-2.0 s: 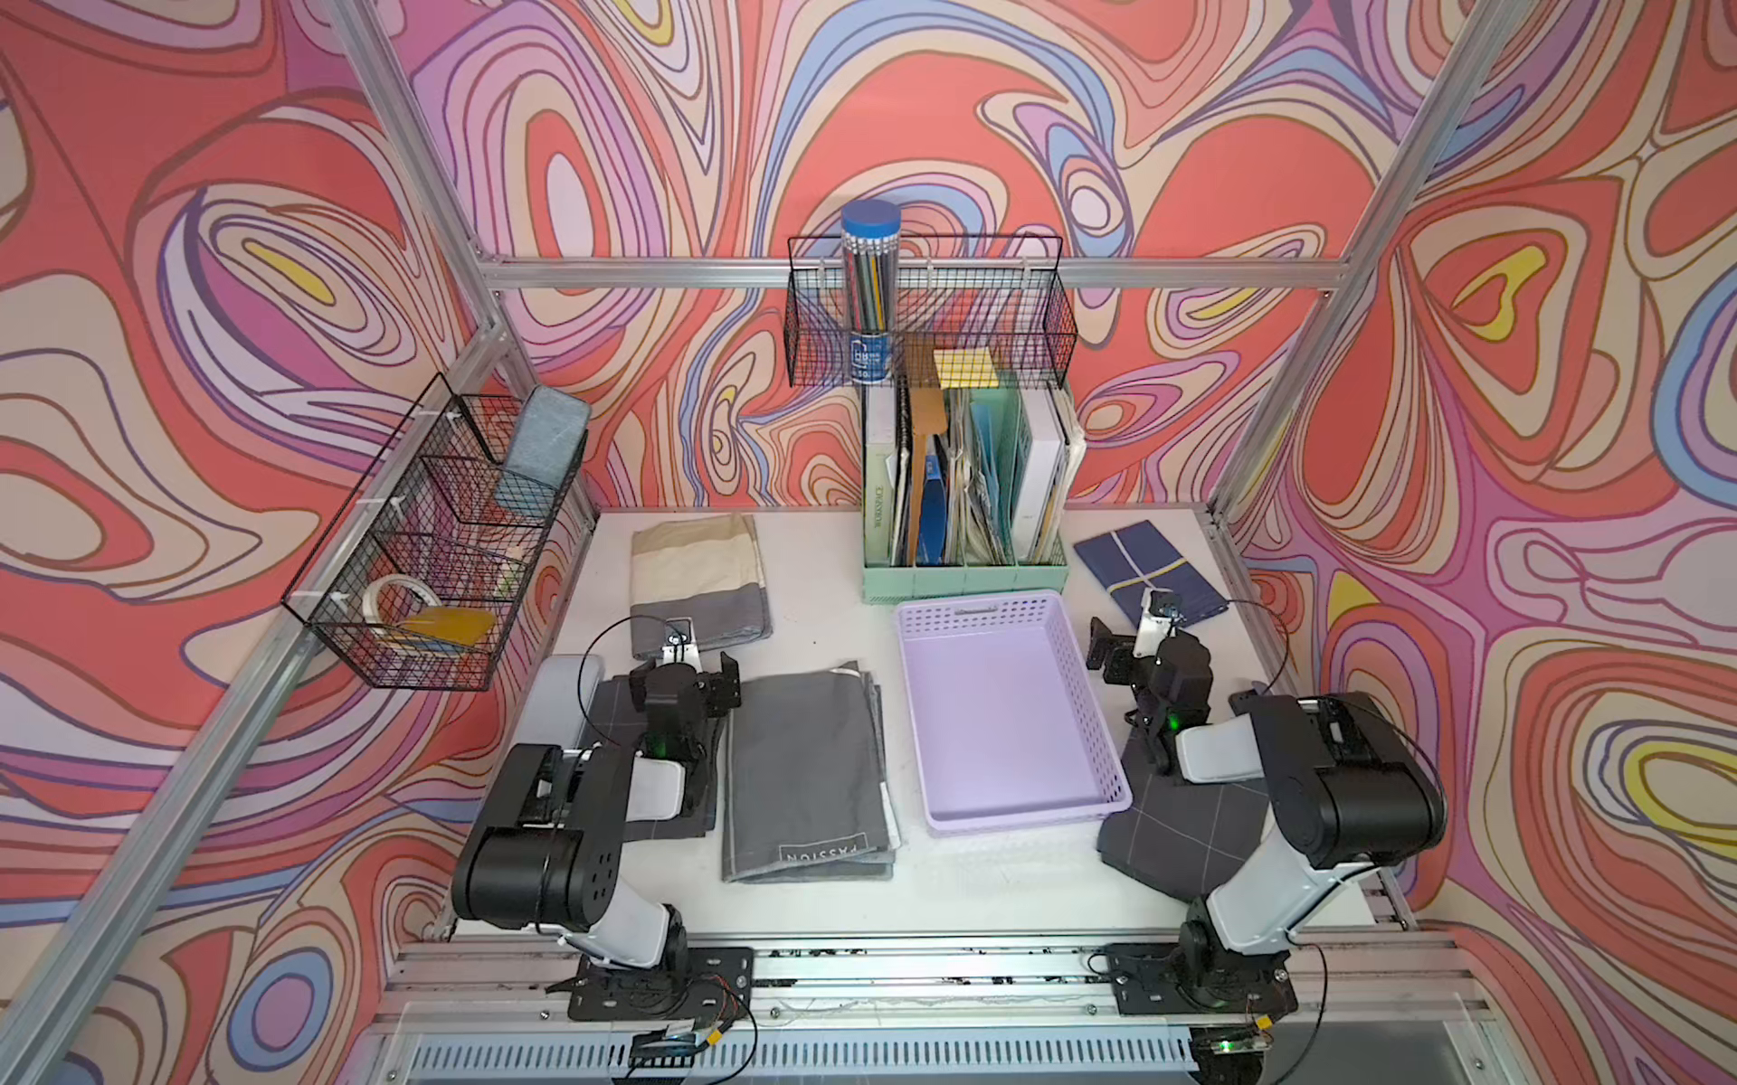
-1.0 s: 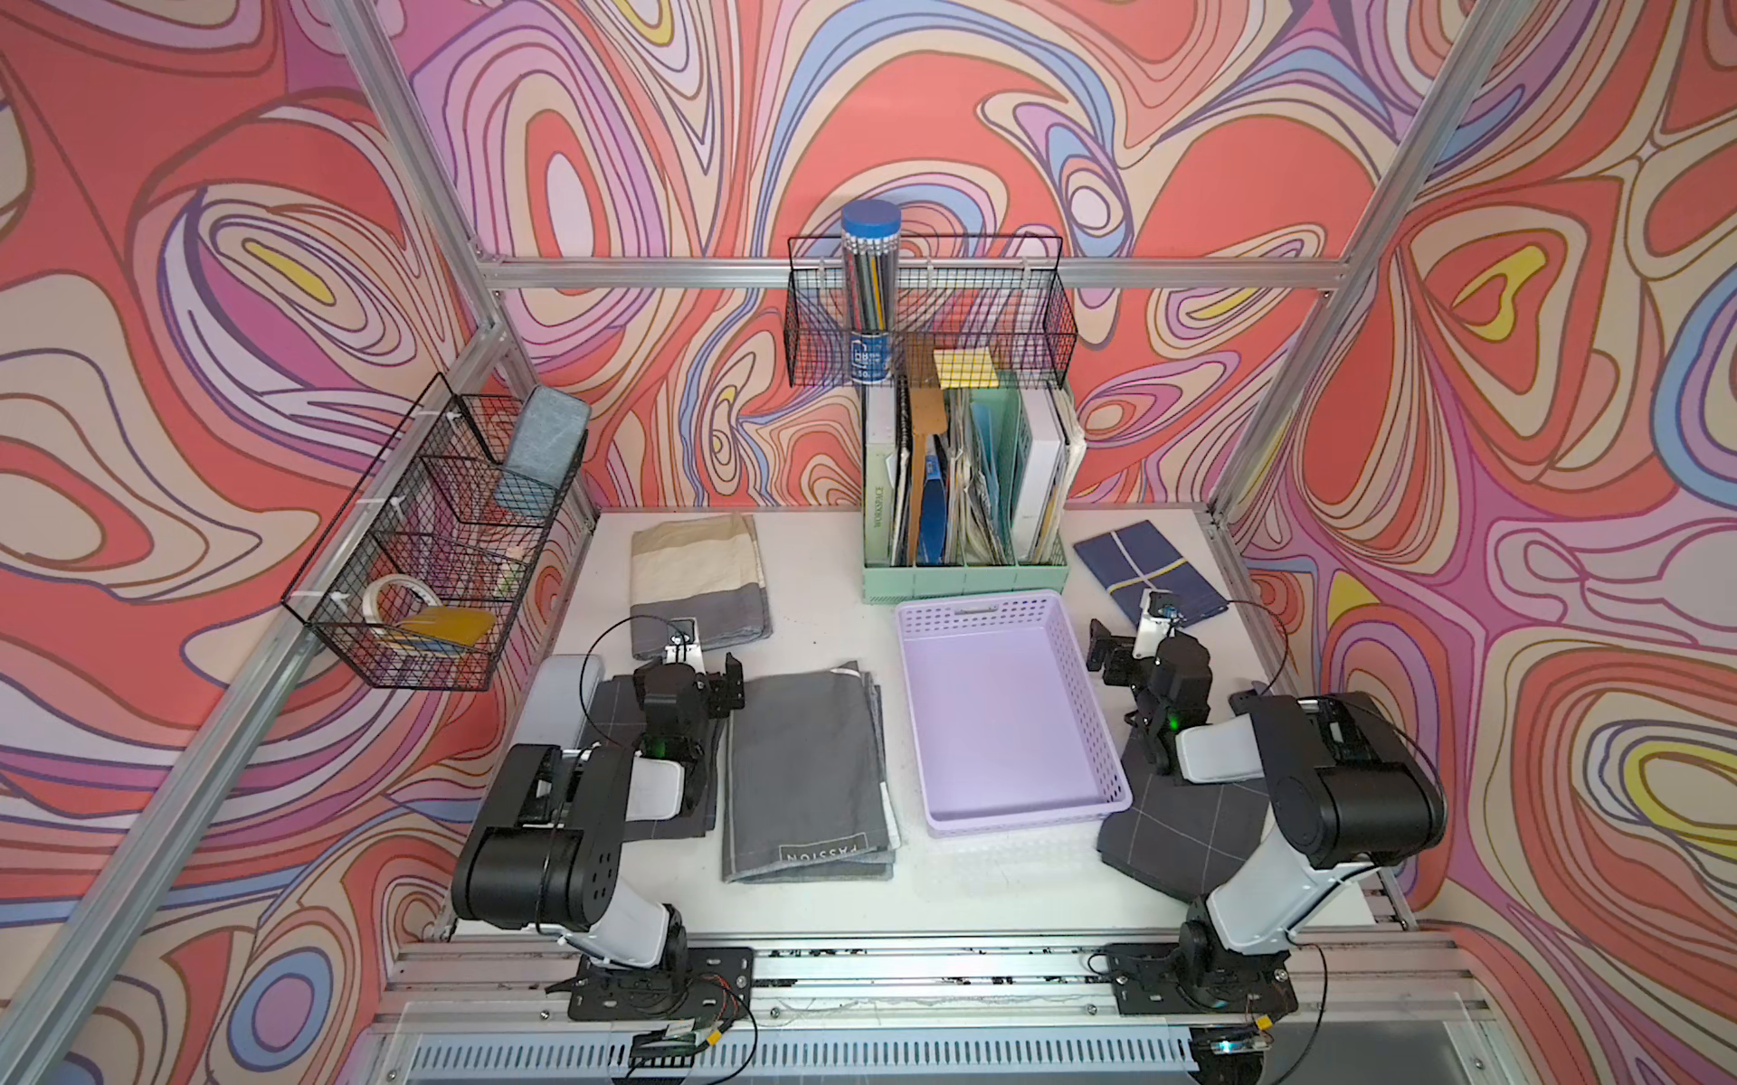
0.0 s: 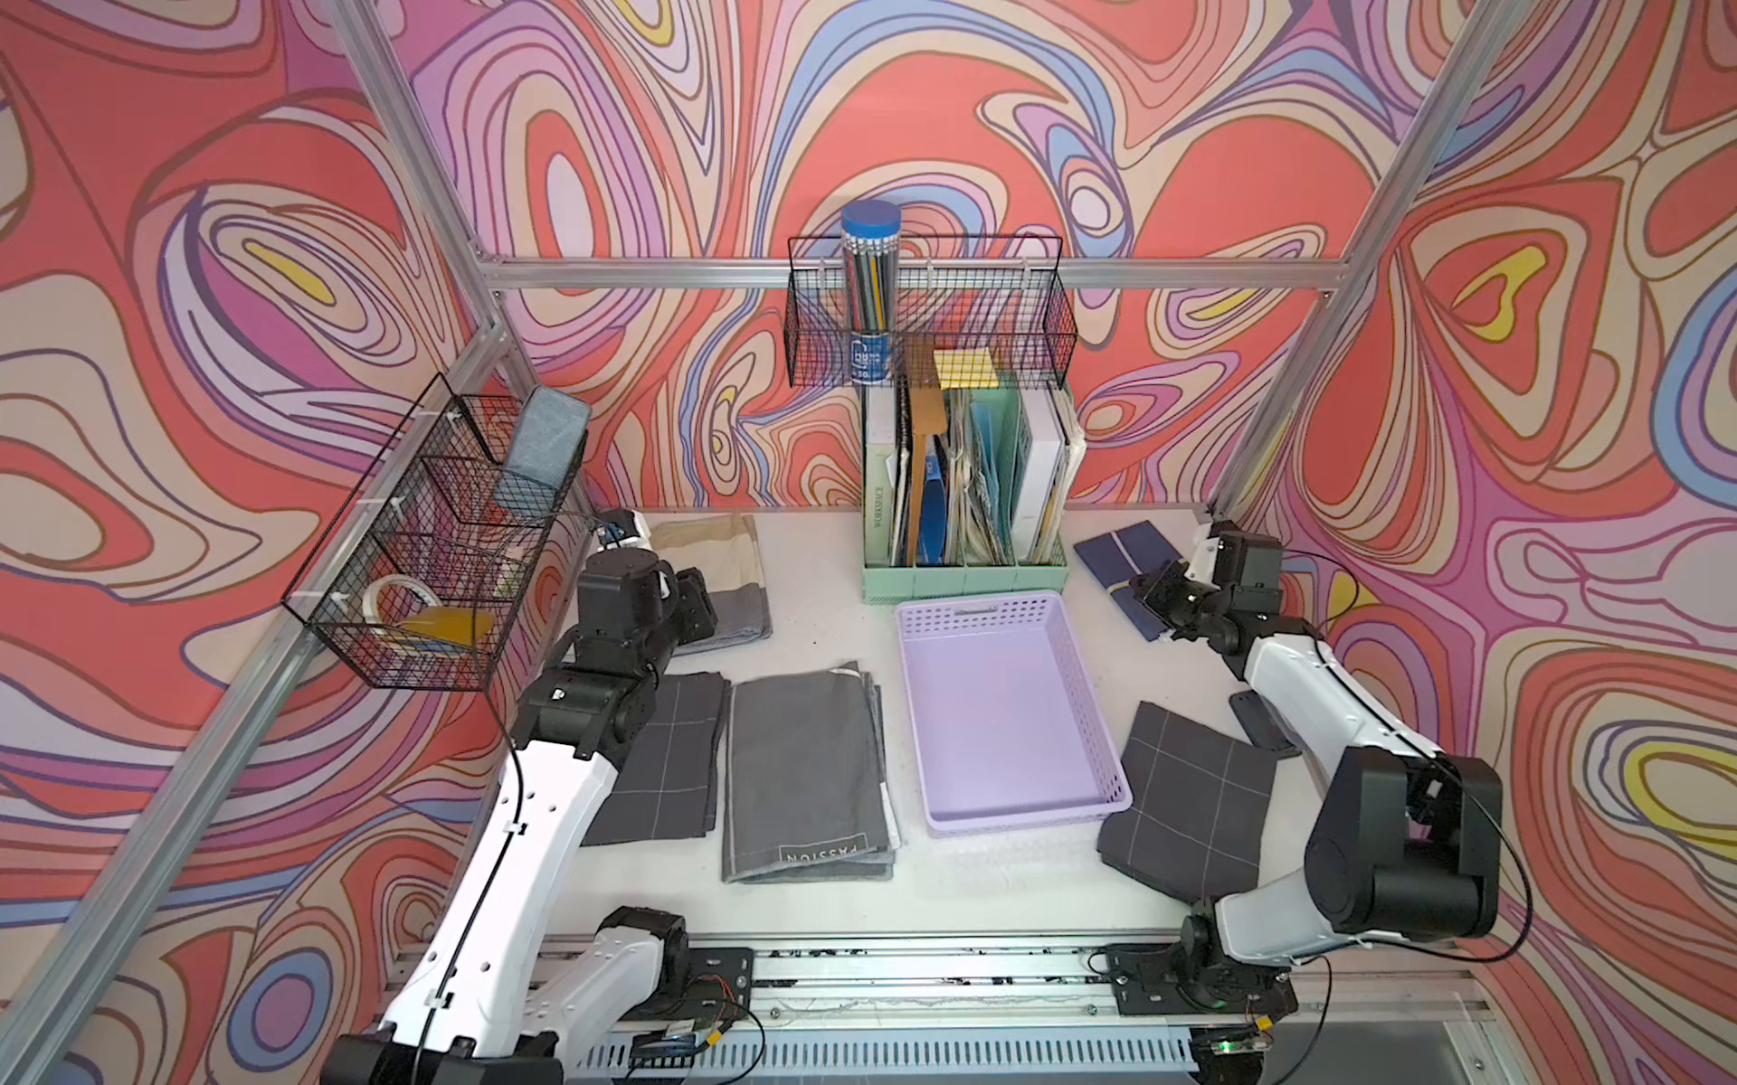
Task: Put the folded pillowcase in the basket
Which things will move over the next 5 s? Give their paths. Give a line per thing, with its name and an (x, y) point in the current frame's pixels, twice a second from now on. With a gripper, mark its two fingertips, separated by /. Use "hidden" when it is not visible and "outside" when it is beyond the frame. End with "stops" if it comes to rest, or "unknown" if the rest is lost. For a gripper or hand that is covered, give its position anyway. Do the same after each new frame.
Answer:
robot's left gripper: (658, 587)/(700, 575) (702, 663)/(734, 655) (726, 723)/(758, 712) (729, 751)/(762, 740) (731, 746)/(764, 735) (733, 746)/(768, 735) (717, 764)/(762, 749) (717, 791)/(763, 770) (722, 789)/(767, 767) (718, 799)/(763, 777) (739, 792)/(776, 776)
robot's right gripper: (1135, 580)/(1138, 583) (1076, 566)/(1111, 581) (1065, 606)/(1099, 615) (1040, 651)/(1043, 652) (1058, 642)/(1062, 642) (1076, 617)/(1110, 619) (997, 601)/(1033, 599) (843, 728)/(878, 721) (847, 755)/(887, 753) stops

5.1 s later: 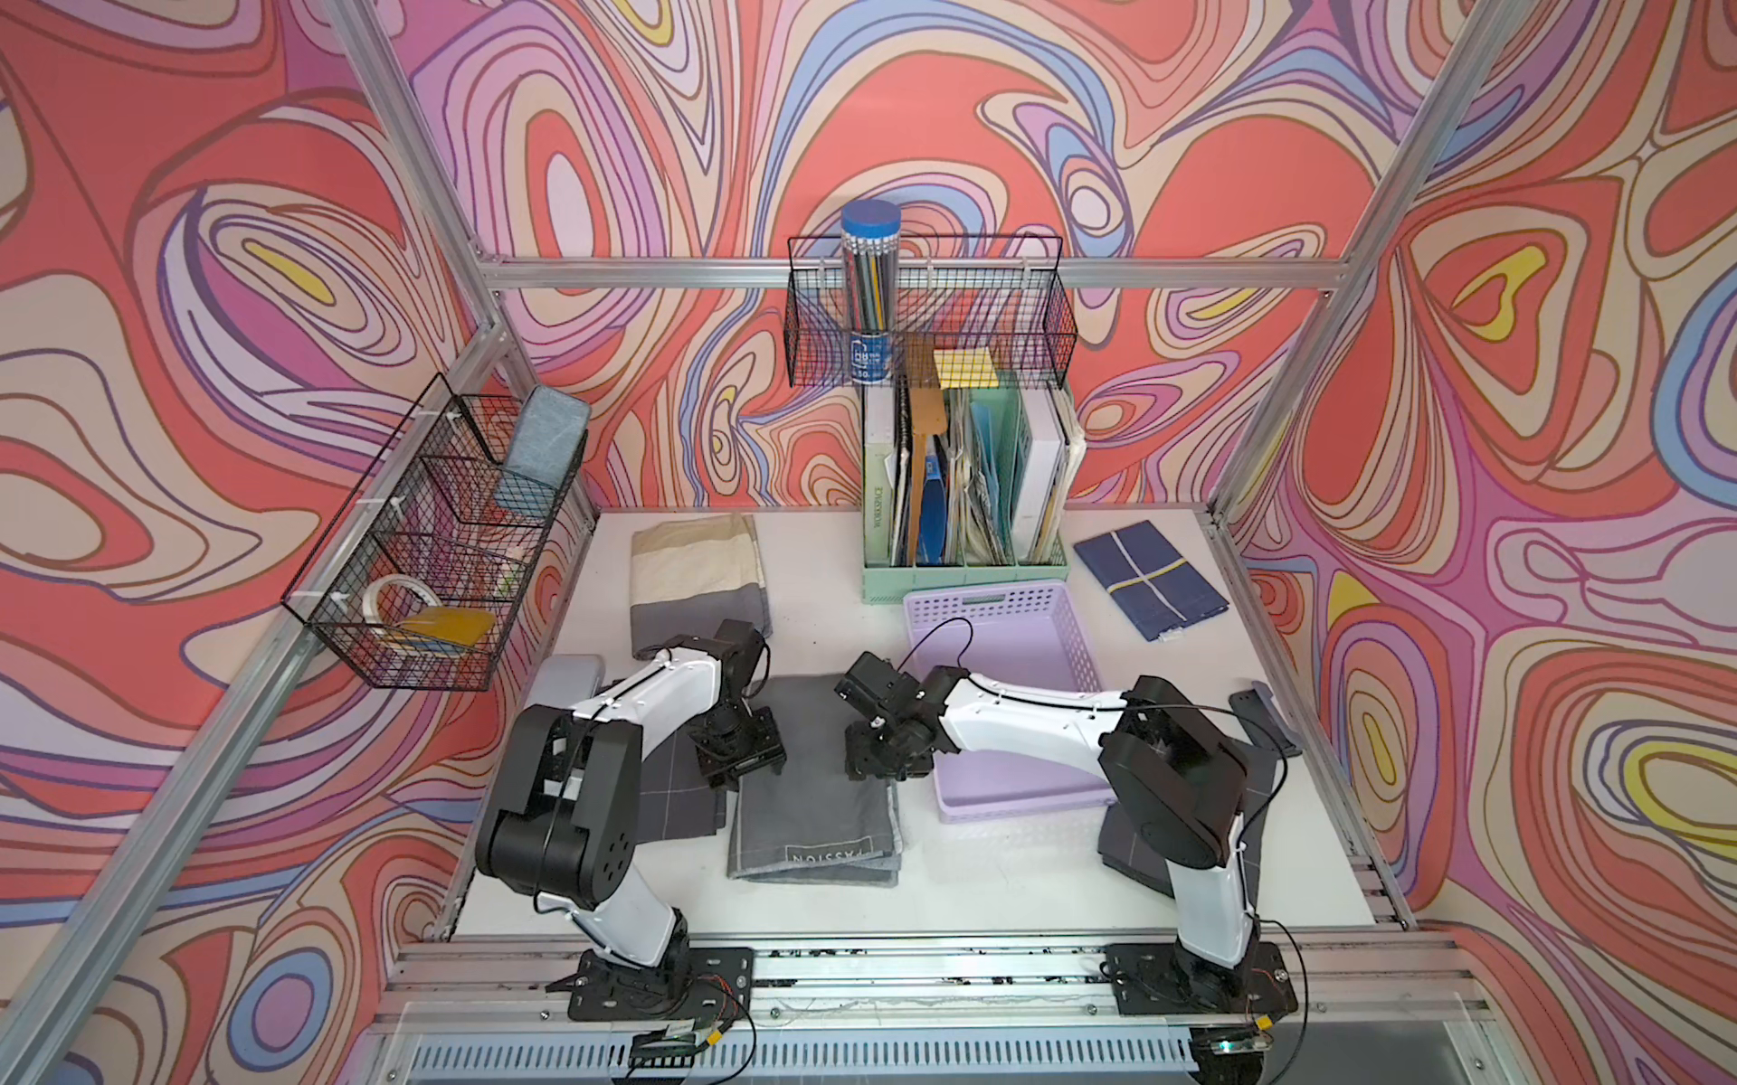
purple plastic basket: (1010, 700) (1018, 697) (1059, 681) stops
gray folded pillowcase with lettering: (814, 776) (814, 776) (814, 776) (814, 776) (813, 776) (817, 767) (840, 732) (937, 661) (1056, 672) (1056, 691) (1047, 693)
robot's left gripper: (741, 788)/(778, 772) (742, 786)/(780, 769) (741, 784)/(782, 766) (738, 784)/(780, 767) (733, 803)/(776, 786) (768, 791)/(769, 791) (808, 714)/(811, 713) (914, 637)/(917, 637) (1013, 663)/(1016, 663) (1014, 684)/(1017, 684) (1001, 688)/(1014, 687)
robot's right gripper: (850, 766)/(890, 765) (867, 740)/(909, 740) (868, 741)/(910, 739) (874, 764)/(919, 764) (856, 773)/(898, 775) (848, 784)/(850, 784) (876, 745)/(880, 745) (977, 640)/(981, 641) (1091, 656)/(1095, 657) (1084, 675)/(1087, 676) (1076, 675)/(1098, 681)

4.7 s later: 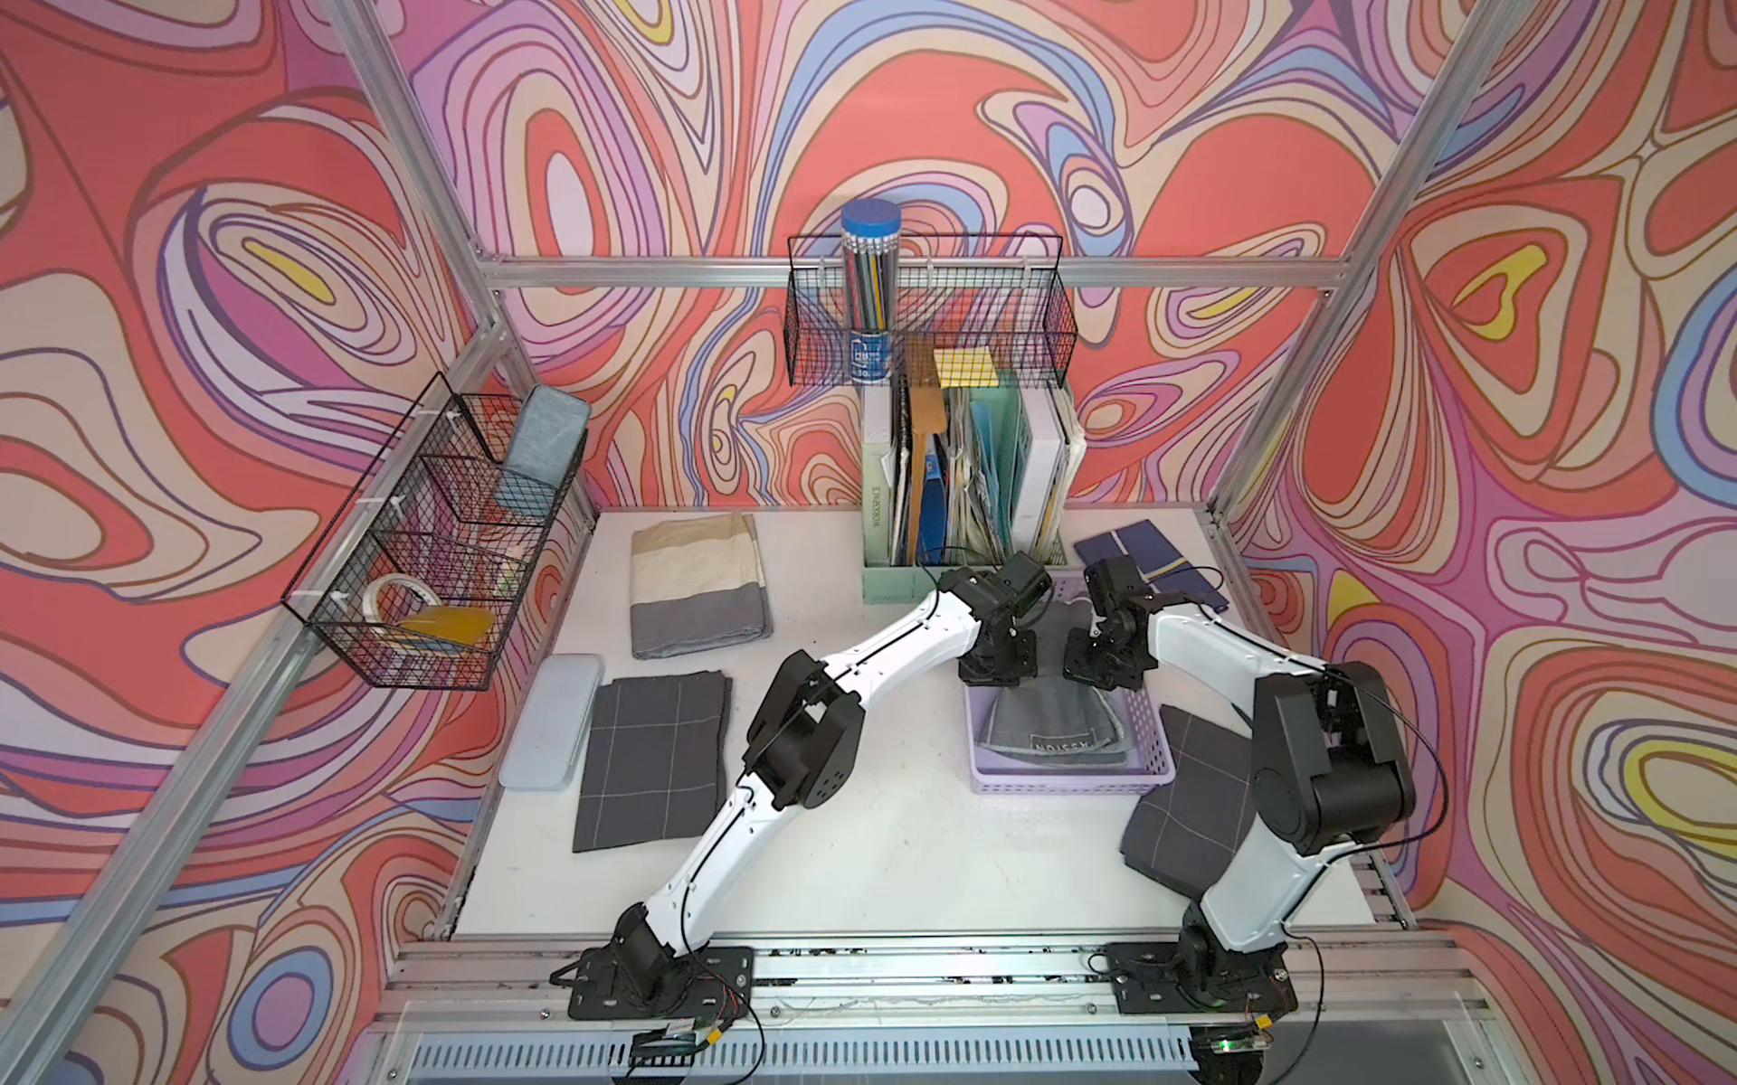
purple plastic basket: (1059, 681) (1049, 687) (1045, 689) (1045, 689) (1006, 702) (940, 720) (874, 713) stops
gray folded pillowcase with lettering: (1053, 694) (1041, 692) (1037, 692) (1037, 692) (1001, 704) (940, 721) (877, 716) stops
dark checked folded pillowcase: (1211, 808) (1211, 808) (1211, 808) (1211, 808) (1211, 808) (1211, 808) (1211, 808) (1188, 789) (1130, 742) (1102, 719) (1102, 719)
robot's left gripper: (1012, 683)/(1014, 683) (983, 692)/(1014, 691) (974, 654)/(1039, 653) (926, 655)/(987, 666) (947, 670)/(950, 670) (842, 693)/(845, 693) (785, 699)/(789, 699) (750, 692)/(812, 698) (820, 652)/(886, 657) (957, 682)/(1020, 691) (1024, 715)/(1087, 723)
robot's right gripper: (1082, 677)/(1085, 678) (1081, 664)/(1113, 673) (1101, 631)/(1138, 641) (1105, 667)/(1144, 678) (1115, 660)/(1155, 672) (1157, 702)/(1159, 703) (1162, 748)/(1183, 763) (1147, 749)/(1171, 767) (1055, 677)/(1075, 692) (1109, 633)/(1130, 653) (1172, 653)/(1209, 685)

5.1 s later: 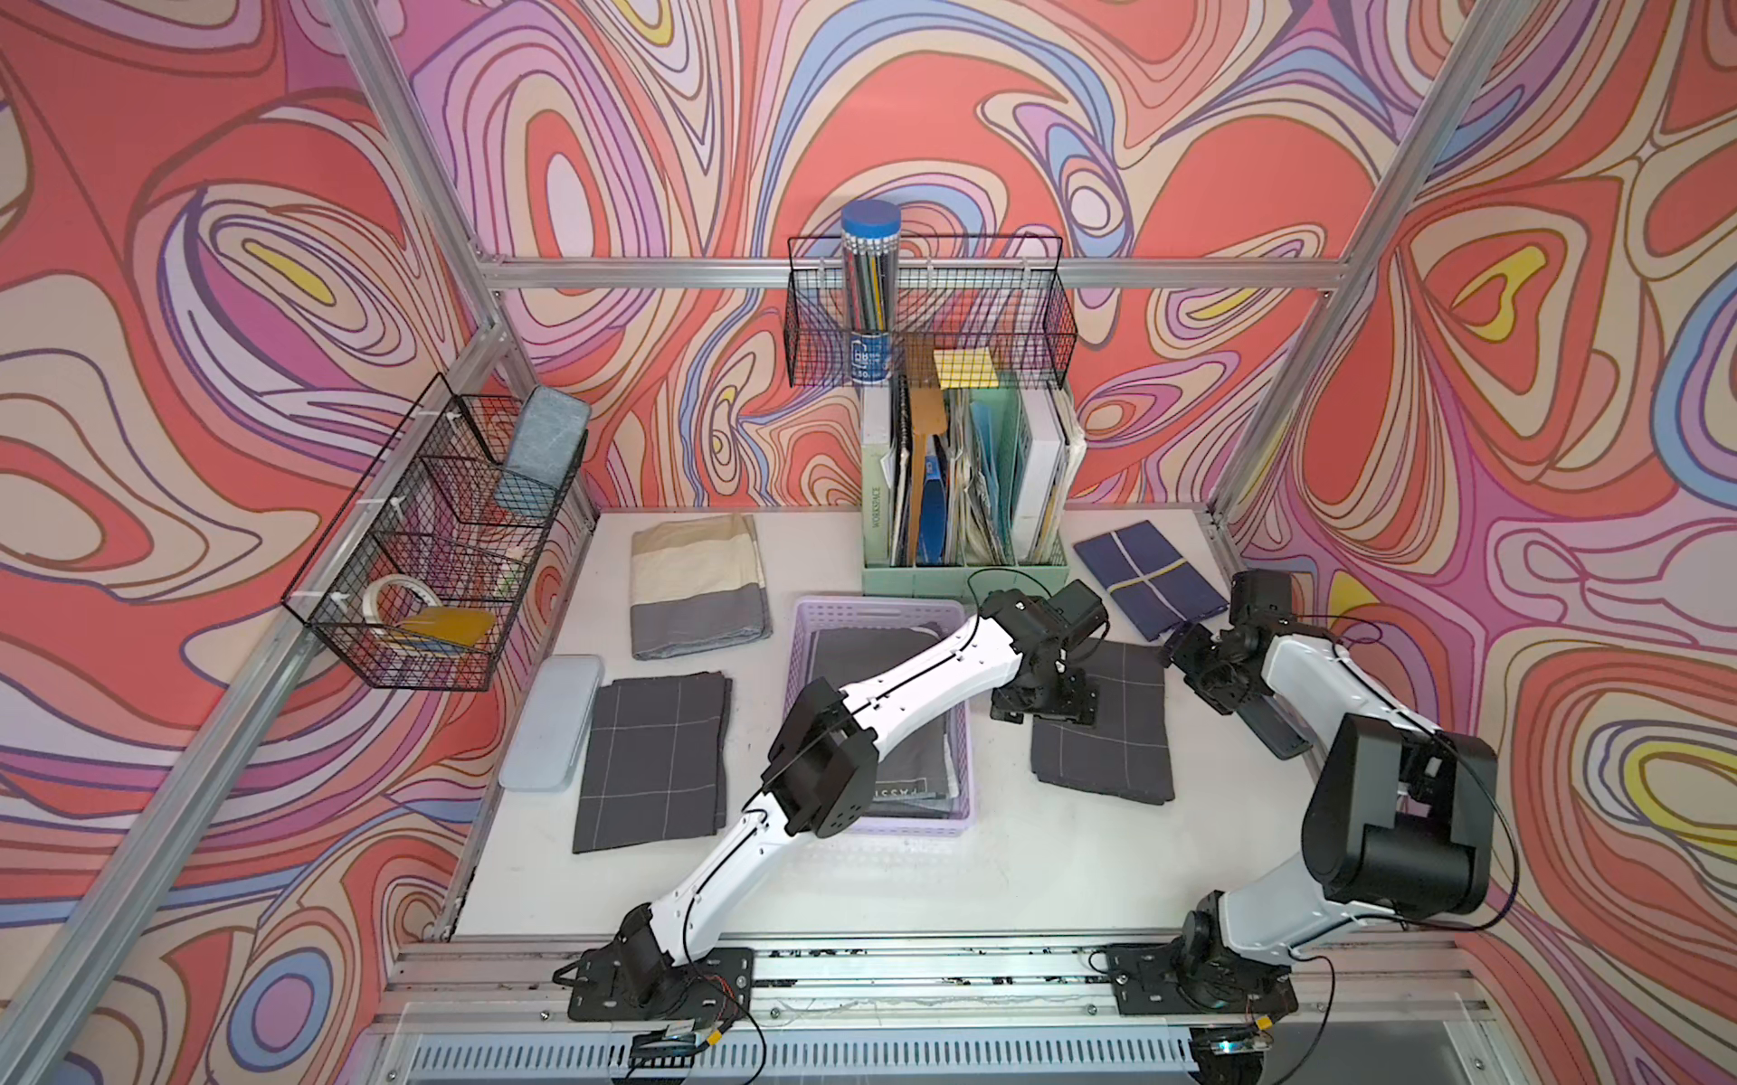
dark checked folded pillowcase: (1102, 719) (1102, 719) (1107, 719) (1101, 723) (1092, 699) (958, 672) (879, 706) (880, 714) stops
robot's left gripper: (1027, 721)/(1089, 728) (1017, 747)/(1077, 749) (1046, 754)/(1065, 753) (1053, 747)/(1055, 747) (1061, 694)/(1063, 694) (903, 699)/(904, 699) (823, 727)/(824, 727) (826, 753)/(828, 752) (801, 750)/(851, 746) (767, 688)/(826, 684) (699, 703)/(758, 691)
robot's right gripper: (1159, 658)/(1198, 690) (1137, 670)/(1171, 698) (1130, 673)/(1145, 683) (1135, 682)/(1137, 684) (1132, 655)/(1135, 657) (987, 616)/(989, 618) (914, 647)/(917, 647) (917, 661)/(920, 662) (909, 648)/(943, 656) (942, 641)/(981, 647) (961, 700)/(976, 701)

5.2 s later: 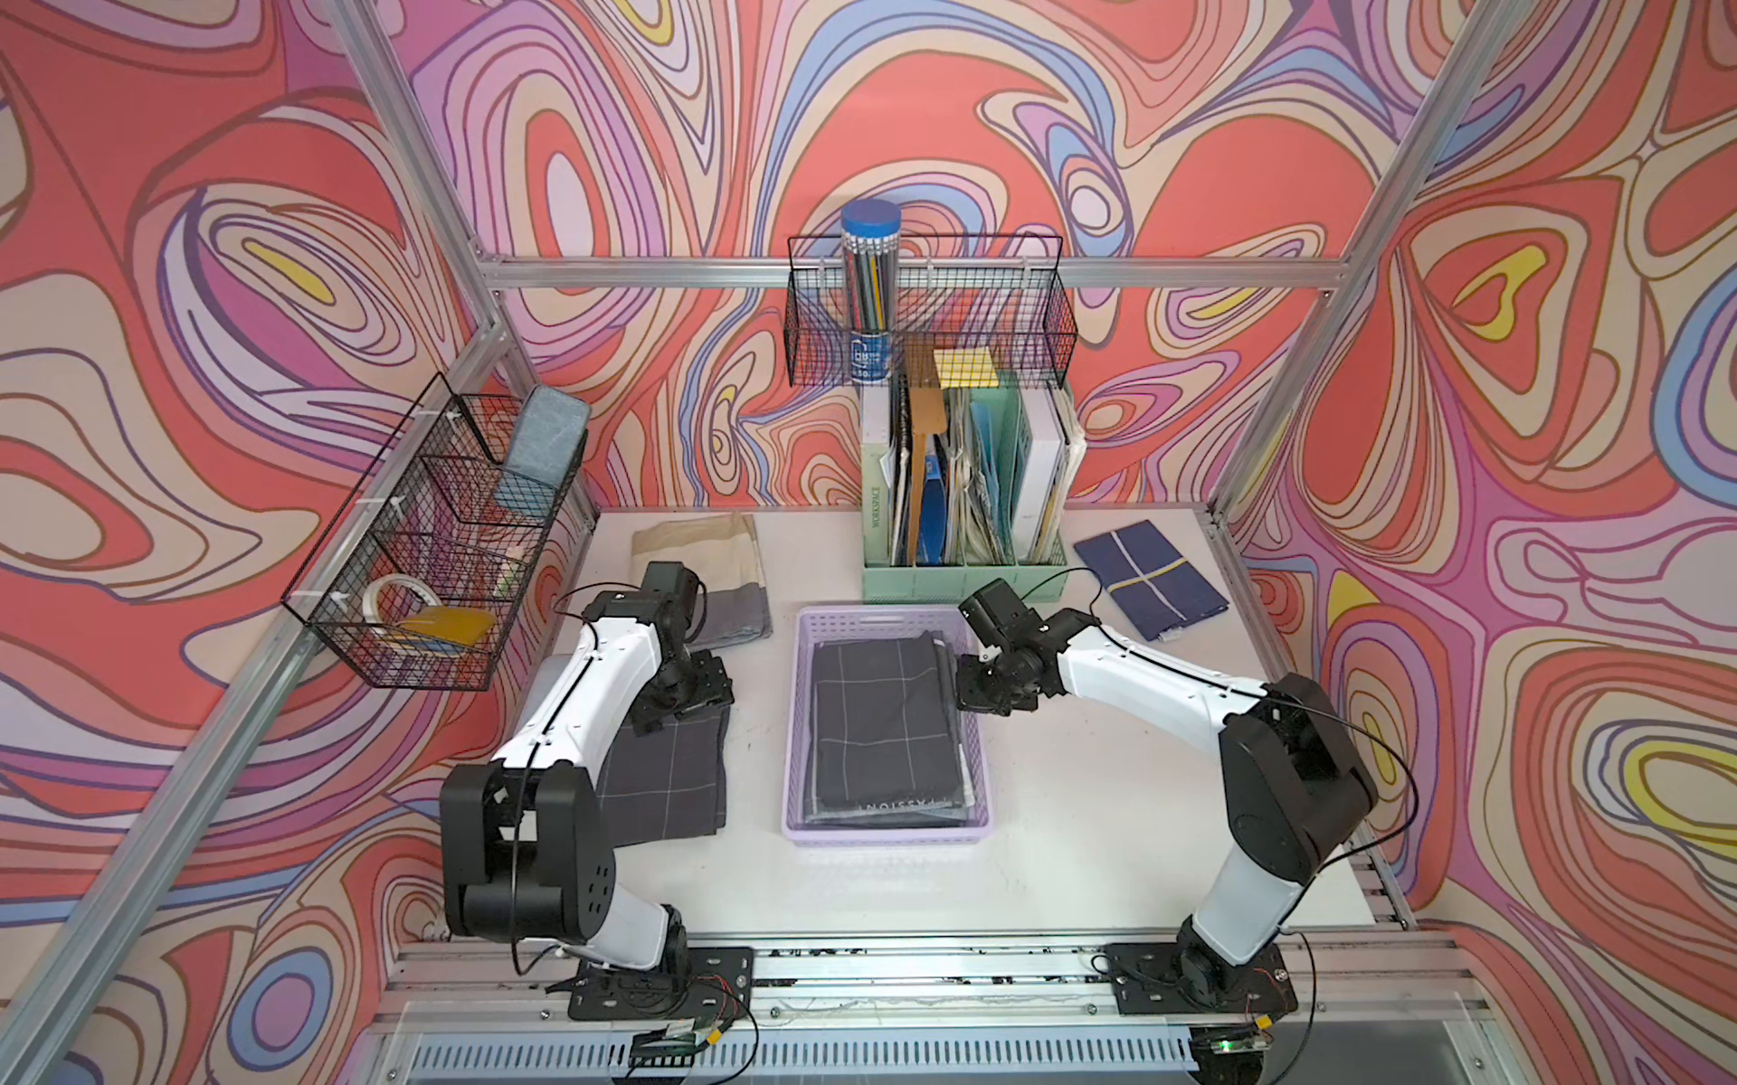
purple plastic basket: (885, 724) (965, 717) (995, 713) stops
gray folded pillowcase with lettering: (887, 730) (966, 722) (993, 719) stops
dark checked folded pillowcase: (885, 724) (964, 715) (993, 711) stops
dark checked folded pillowcase: (654, 759) (654, 759) (660, 759) (704, 761) (760, 757) (809, 751) (809, 749) (810, 748) (817, 745) (818, 729) (832, 670)
robot's left gripper: (666, 727)/(720, 707) (694, 767)/(738, 744) (710, 767)/(724, 760) (758, 767)/(769, 763) (867, 726)/(878, 722) (834, 705)/(869, 693) (752, 803)/(796, 779) (757, 827)/(801, 800) (793, 806)/(800, 801) (782, 772)/(787, 770) (798, 705)/(802, 703)
robot's right gripper: (970, 700)/(973, 701) (1076, 699)/(1080, 699) (1090, 680)/(1118, 684) (1089, 680)/(1118, 683) (988, 635)/(1013, 637) (908, 610)/(934, 610) (837, 637)/(867, 631) (821, 677)/(852, 665) (830, 686)/(839, 682) (828, 684)/(830, 683) (832, 614)/(835, 613)

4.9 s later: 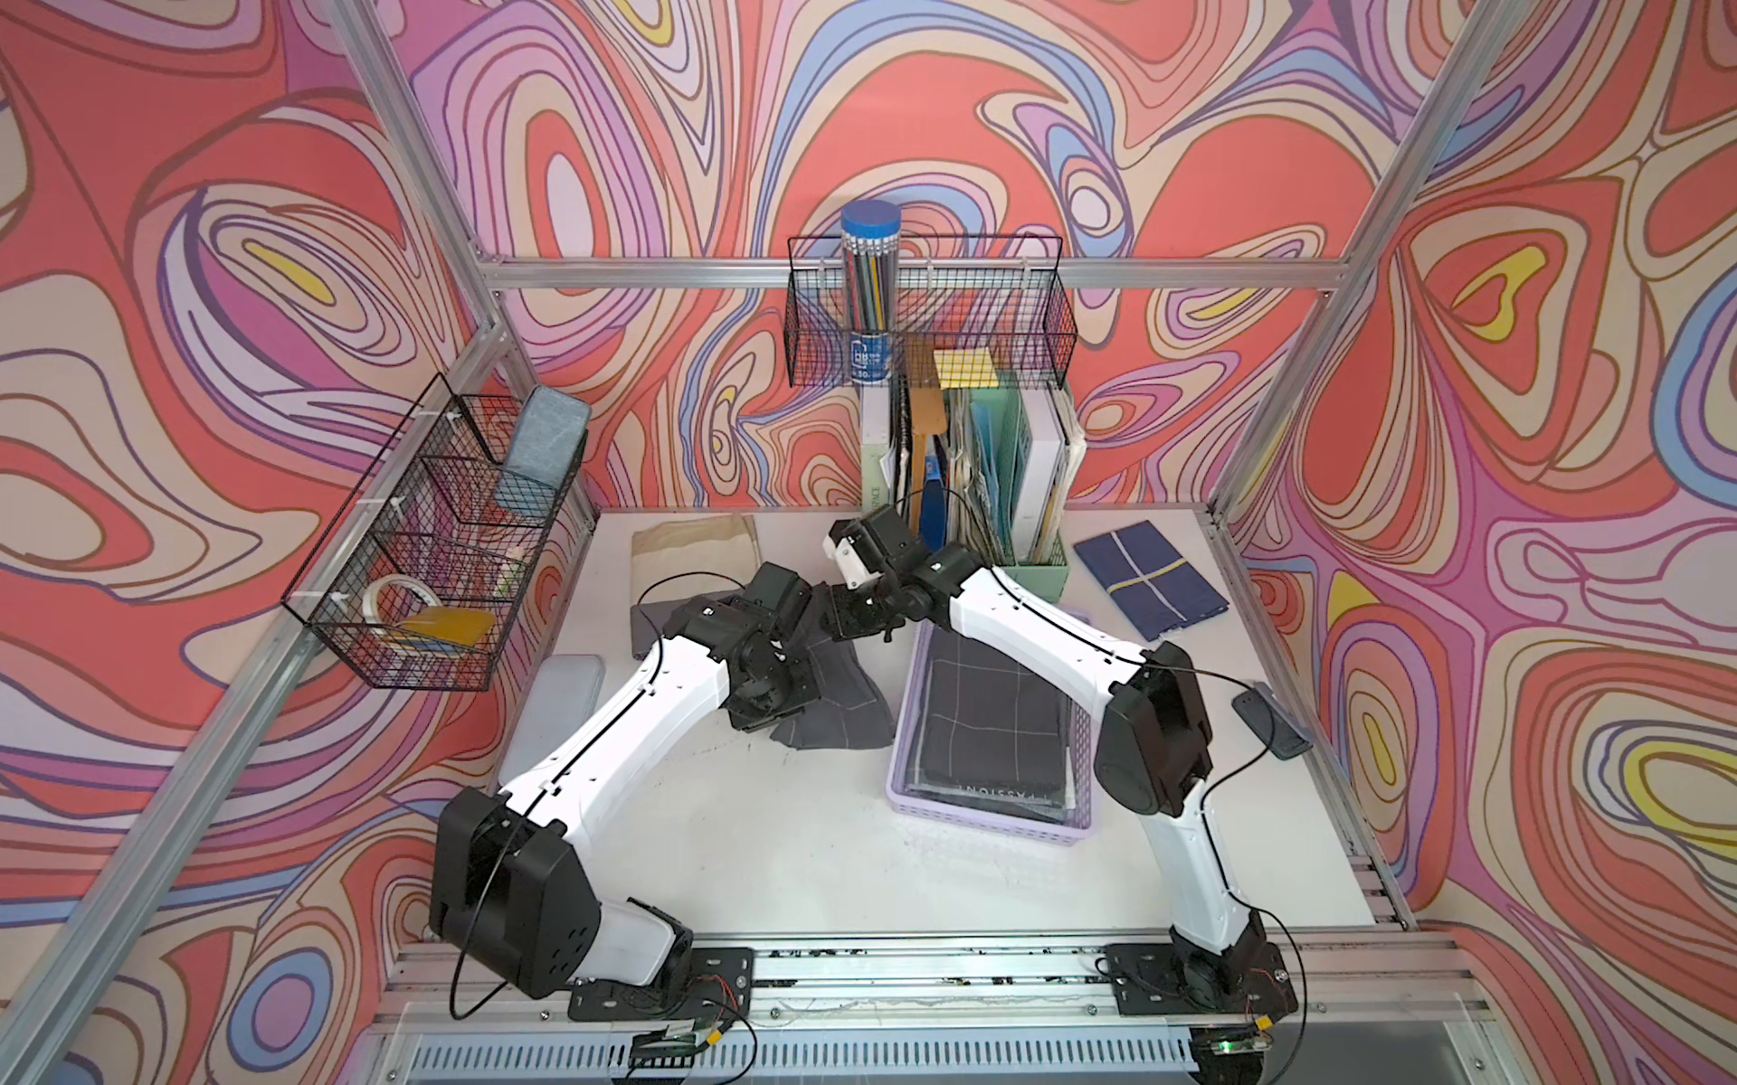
dark checked folded pillowcase: (825, 673) (849, 662) (839, 652) (915, 636) (1018, 645) (1011, 670) (1004, 695) (975, 725) stops
robot's left gripper: (792, 711)/(796, 709) (856, 666)/(861, 665) (852, 610)/(857, 609) (925, 588)/(930, 587) (1072, 569)/(1076, 568) (1041, 660)/(1044, 659) (992, 708)/(995, 707) (934, 765)/(939, 765) (903, 727)/(967, 729) (836, 684)/(899, 681) (879, 708)/(891, 708)
robot's right gripper: (826, 623)/(828, 623) (882, 603)/(885, 603) (871, 618)/(904, 619) (1101, 560)/(1135, 581) (1151, 582)/(1183, 606) (1179, 582)/(1209, 608) (1172, 572)/(1200, 598) (1170, 569)/(1197, 594) (1147, 585)/(1176, 610) (1084, 662)/(1116, 682) (1062, 728)/(1068, 731)

